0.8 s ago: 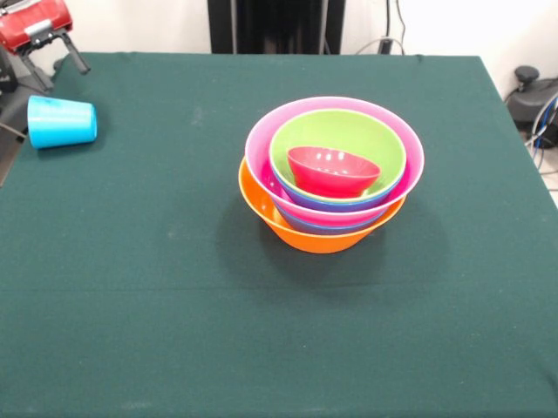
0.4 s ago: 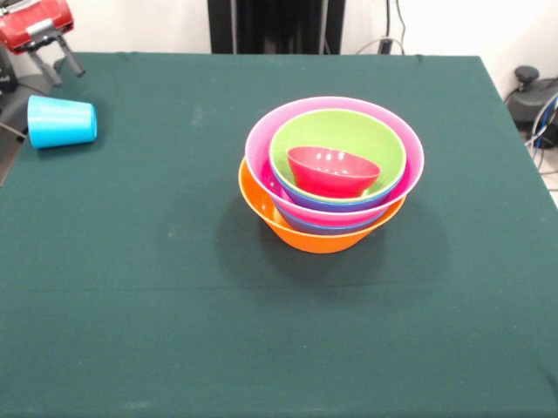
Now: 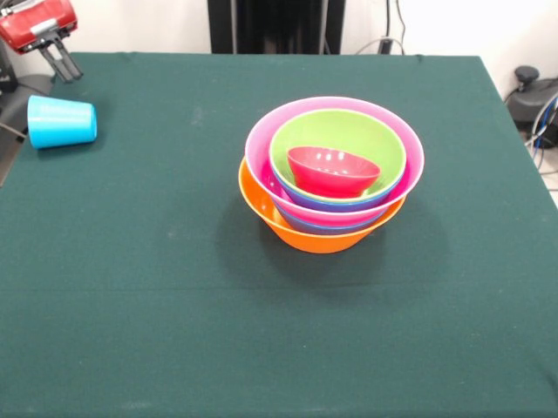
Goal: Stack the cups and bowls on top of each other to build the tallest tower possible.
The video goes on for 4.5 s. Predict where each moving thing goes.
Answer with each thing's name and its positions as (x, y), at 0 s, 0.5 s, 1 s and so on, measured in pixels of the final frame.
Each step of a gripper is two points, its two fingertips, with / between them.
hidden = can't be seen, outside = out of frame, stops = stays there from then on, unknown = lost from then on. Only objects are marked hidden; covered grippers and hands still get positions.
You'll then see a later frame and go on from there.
light blue plastic cup: (61, 122) (61, 122) (61, 122) (61, 122) (61, 122) (61, 126) (61, 137) (65, 155) (71, 168) (85, 185)
gripper: (76, 74)/(76, 74) (82, 73)/(82, 73) (74, 63)/(74, 63) (63, 60)/(63, 60) (61, 69)/(61, 69) (72, 84)/(72, 84) (76, 105)/(76, 105) (75, 111)/(75, 111) (72, 110)/(72, 110) (53, 101)/(53, 101)

